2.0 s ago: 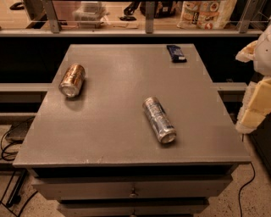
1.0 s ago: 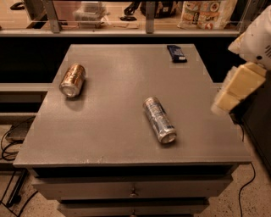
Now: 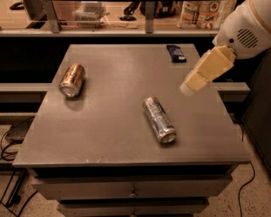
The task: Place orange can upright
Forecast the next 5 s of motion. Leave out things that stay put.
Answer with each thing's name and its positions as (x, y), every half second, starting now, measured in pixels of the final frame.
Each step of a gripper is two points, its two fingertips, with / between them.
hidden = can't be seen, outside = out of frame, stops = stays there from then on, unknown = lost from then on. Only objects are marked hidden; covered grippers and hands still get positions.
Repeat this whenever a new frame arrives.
robot gripper: (184, 91)/(188, 83) (152, 81)/(156, 74) (119, 76)/(122, 69) (109, 76)/(113, 69) (78, 74)/(83, 67) (64, 71)/(72, 64) (61, 72)/(71, 64) (58, 70)/(91, 60) (58, 67)/(109, 58) (59, 68)/(111, 62) (60, 69)/(113, 65)

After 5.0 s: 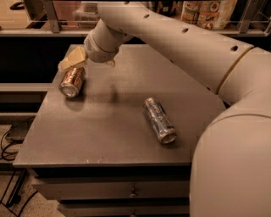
orange can: (72, 81) (72, 81) (72, 81) (72, 81) (73, 81) (73, 81) (69, 81) (75, 75) (81, 69) (86, 66) (86, 66)
robot gripper: (60, 69)/(113, 65) (57, 69)/(110, 68) (55, 68)/(108, 69) (51, 67)/(103, 70) (53, 69)/(96, 71) (59, 71)/(89, 73) (58, 71)/(82, 72) (63, 65)/(86, 66) (69, 56)/(90, 56) (73, 51)/(92, 50) (72, 53)/(89, 49)

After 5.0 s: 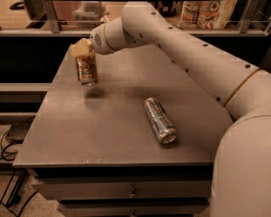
orange can: (86, 66) (86, 66) (86, 65) (83, 64) (83, 61) (83, 56) (82, 50) (84, 50) (87, 52) (90, 54) (94, 58)
robot gripper: (72, 53)/(89, 49) (68, 56)/(84, 49) (66, 58)/(81, 47) (63, 57)/(74, 41) (62, 55)/(71, 38) (62, 52)/(69, 32) (62, 48)/(67, 26) (64, 48)/(70, 26) (68, 50)/(75, 28) (72, 51)/(80, 30) (76, 53)/(85, 34)

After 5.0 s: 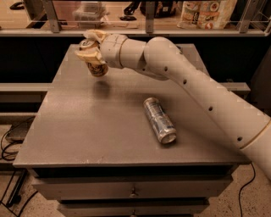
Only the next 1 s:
orange can: (94, 58) (96, 62) (97, 65)
robot gripper: (76, 53)/(85, 34) (79, 56)/(88, 38) (80, 58)/(91, 41)

